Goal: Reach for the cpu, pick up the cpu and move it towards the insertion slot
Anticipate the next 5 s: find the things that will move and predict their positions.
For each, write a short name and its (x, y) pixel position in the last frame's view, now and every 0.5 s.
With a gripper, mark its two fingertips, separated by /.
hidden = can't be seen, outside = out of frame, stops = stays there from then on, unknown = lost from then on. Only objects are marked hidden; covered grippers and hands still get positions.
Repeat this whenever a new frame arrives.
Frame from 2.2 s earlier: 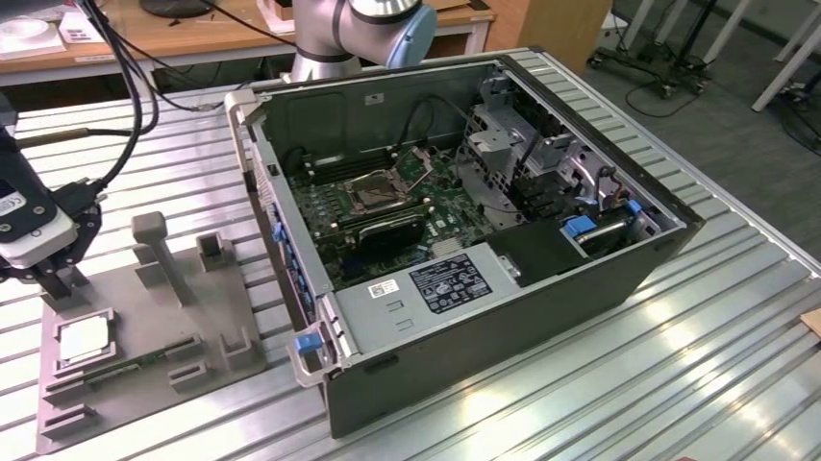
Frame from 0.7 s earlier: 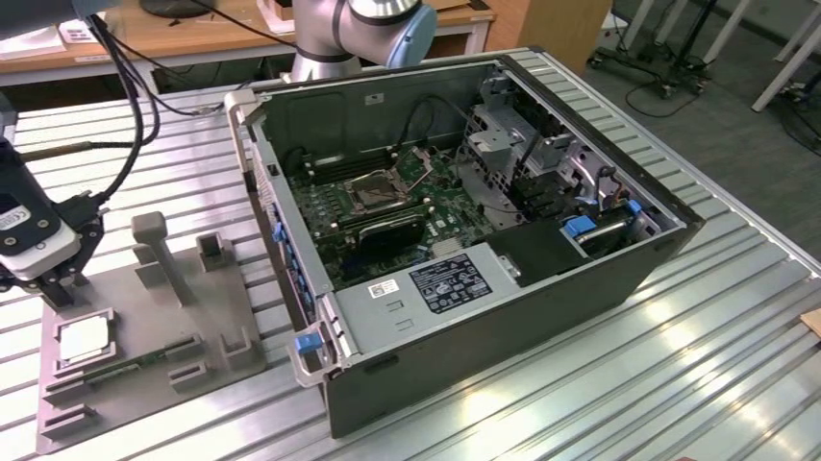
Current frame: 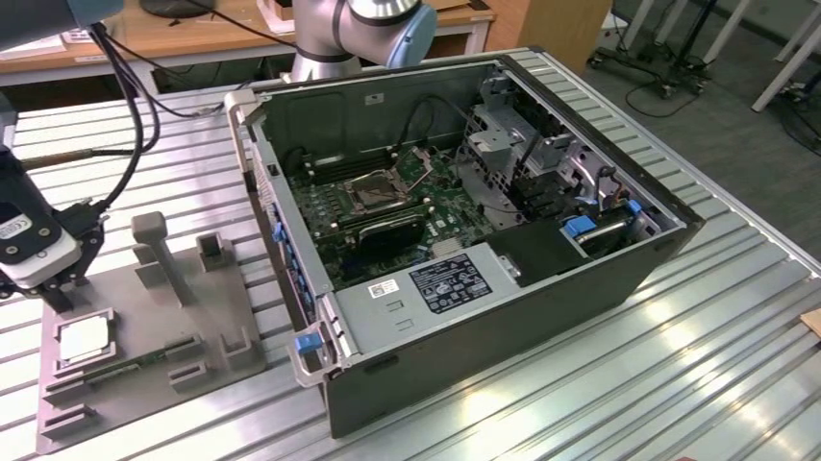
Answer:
black two-finger gripper: (59, 311)/(68, 309) (60, 315)/(69, 312) (61, 319)/(70, 316) (63, 324)/(72, 320) (64, 328)/(73, 324) (66, 332)/(75, 328) (68, 334)/(77, 330) stops

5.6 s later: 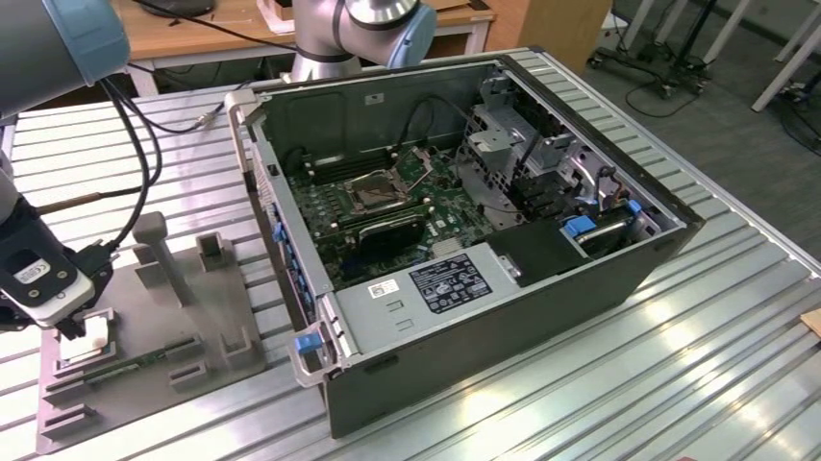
black two-finger gripper: (71, 338)/(81, 334) (65, 341)/(88, 332) (59, 343)/(94, 330) (53, 346)/(101, 328) (47, 348)/(108, 327) (52, 353)/(111, 331) stops

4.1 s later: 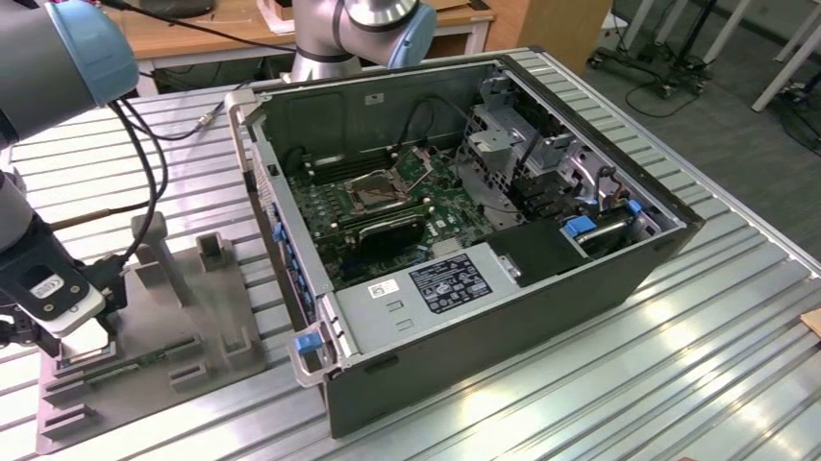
square silver CPU chip: (85, 338) (85, 338) (85, 338) (85, 338) (85, 338) (85, 338) (83, 336) (79, 333) (76, 330) (73, 327) (71, 325)
black two-finger gripper: (55, 355)/(114, 334) (56, 356)/(115, 335) (56, 356)/(115, 336) (56, 356)/(115, 336) (57, 356)/(115, 336) (59, 355)/(113, 337) (57, 353)/(111, 335) (54, 350)/(108, 331) (50, 347)/(105, 328) (47, 344)/(102, 325) (45, 342)/(100, 323)

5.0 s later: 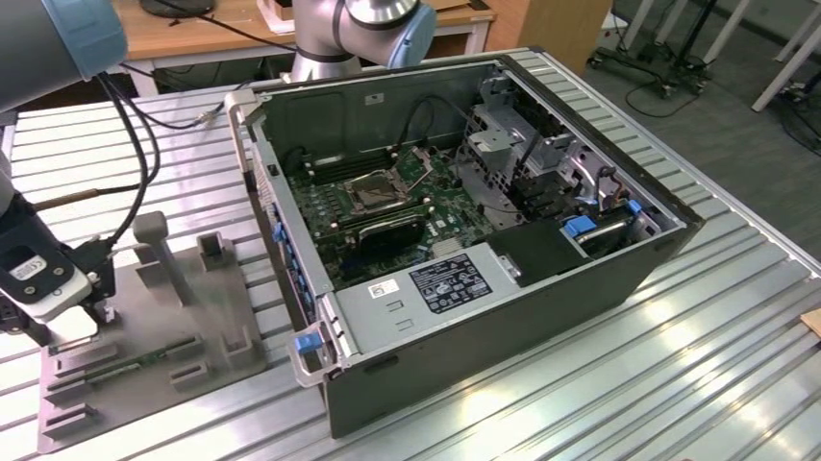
square silver CPU chip: (71, 325) (71, 325) (69, 323) (64, 319) (59, 313) (56, 310) (54, 309) (54, 309) (52, 307) stops
black two-finger gripper: (45, 342)/(100, 323) (45, 342)/(100, 323) (43, 340)/(99, 321) (38, 336)/(96, 317) (32, 331)/(91, 312) (29, 328)/(88, 309) (27, 327)/(86, 307) (27, 327)/(86, 307) (25, 325)/(84, 305) (22, 322)/(82, 303) (18, 320)/(80, 300)

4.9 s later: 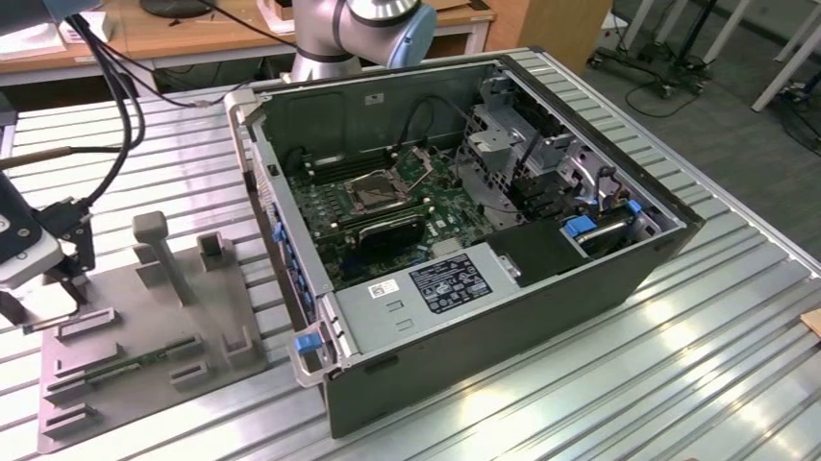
square silver CPU chip: (47, 303) (45, 301) (42, 298) (40, 296) (40, 296) (40, 296) (40, 296) (39, 295) (36, 292) stops
black two-finger gripper: (19, 320)/(81, 301) (16, 318)/(78, 298) (12, 316)/(75, 296) (10, 314)/(73, 295) (10, 314)/(73, 295) (10, 314)/(73, 295) (10, 314)/(73, 295) (9, 313)/(72, 293) (7, 310)/(71, 290) stops

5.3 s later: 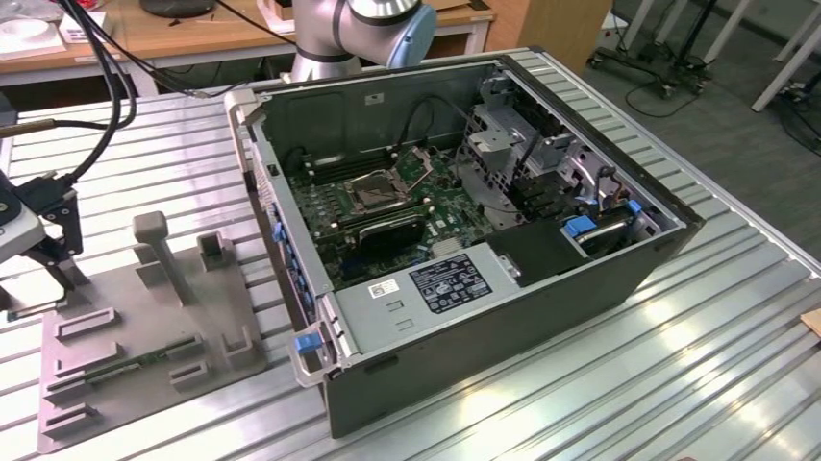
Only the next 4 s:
square silver CPU chip: (32, 288) (32, 288) (30, 286) (26, 281) (21, 276) (15, 268) (9, 260) stops
black two-finger gripper: (3, 306)/(67, 287) (3, 306)/(67, 287) (2, 304)/(65, 285) (1, 300)/(62, 280) (0, 295)/(58, 275) (0, 288)/(52, 267) (0, 280)/(46, 260) stops

